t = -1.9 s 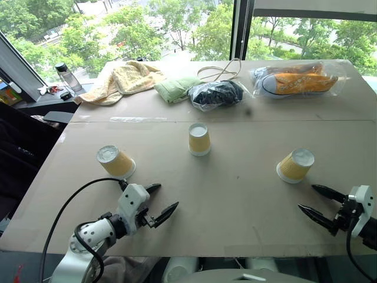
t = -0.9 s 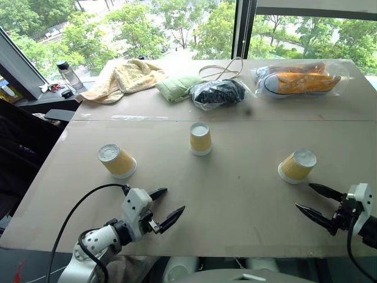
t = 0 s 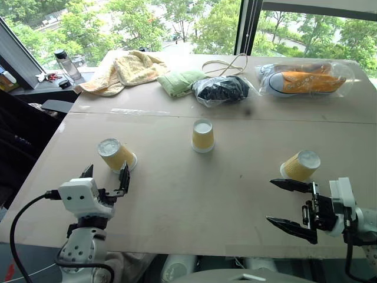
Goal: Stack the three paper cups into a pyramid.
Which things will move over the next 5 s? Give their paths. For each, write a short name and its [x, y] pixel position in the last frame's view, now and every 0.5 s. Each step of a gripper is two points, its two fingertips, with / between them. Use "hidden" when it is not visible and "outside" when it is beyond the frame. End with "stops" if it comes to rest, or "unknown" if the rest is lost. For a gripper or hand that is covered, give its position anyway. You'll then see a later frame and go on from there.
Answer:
yellow paper cup: [118, 160] [116, 156] [114, 152] [112, 149] [172, 151] [231, 158] [249, 157] stops
left gripper: [93, 165]/[125, 161] [93, 158]/[123, 154] [94, 151]/[120, 146] [94, 146]/[118, 140] [160, 141]/[179, 148] [225, 144]/[238, 160] [246, 143]/[256, 159] [251, 143]/[260, 159] [252, 132]/[262, 157] [210, 98]/[230, 121] [196, 104]/[218, 122]
right gripper: [270, 181]/[266, 217] [269, 180]/[264, 215] [268, 178]/[262, 213] [266, 178]/[260, 213] [267, 177]/[259, 211] [273, 172]/[263, 204] [288, 168]/[274, 196] [292, 167]/[275, 193] [292, 166]/[275, 192] [287, 162]/[272, 190] [285, 160]/[269, 188]

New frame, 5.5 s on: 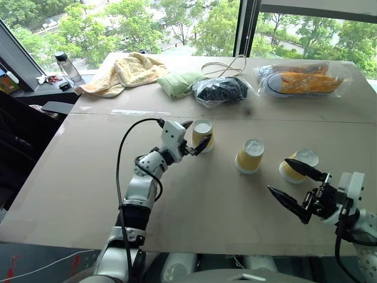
yellow paper cup: [202, 136] [209, 132] [220, 133] [226, 150] [226, 153] stops
yellow paper cup: [297, 165] [297, 165] [297, 165] [297, 165] [297, 165] [297, 165] [297, 165] [297, 165] [297, 164] [295, 156] [267, 136]
left gripper: [193, 121]/[212, 134] [204, 117]/[220, 130] [218, 116]/[231, 131] [229, 132]/[237, 150] [230, 136]/[239, 153] [229, 138]/[238, 161] [223, 121]/[233, 149] [219, 126]/[225, 157] [209, 125]/[214, 157] [203, 131]/[208, 163] [193, 130]/[201, 160]
right gripper: [284, 159]/[267, 186] [288, 160]/[271, 186] [292, 161]/[274, 187] [295, 164]/[276, 189] [296, 163]/[276, 188] [296, 162]/[276, 186] [323, 142]/[295, 158] [318, 147]/[291, 158] [313, 146]/[289, 156] [309, 141]/[288, 150] [280, 118]/[262, 133]

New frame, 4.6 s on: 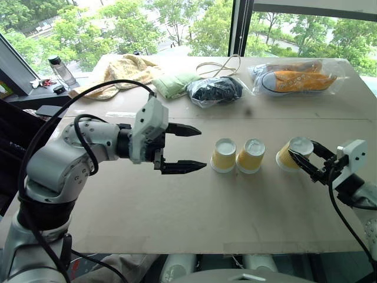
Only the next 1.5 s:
yellow paper cup: [295, 154] [260, 131] [245, 137] [245, 138]
left gripper: [201, 133]/[207, 165] [191, 129]/[199, 159] [191, 130]/[199, 161] [192, 133]/[201, 162]
right gripper: [309, 140]/[288, 149] [273, 112]/[255, 129] [257, 116]/[240, 134] [262, 113]/[247, 135]

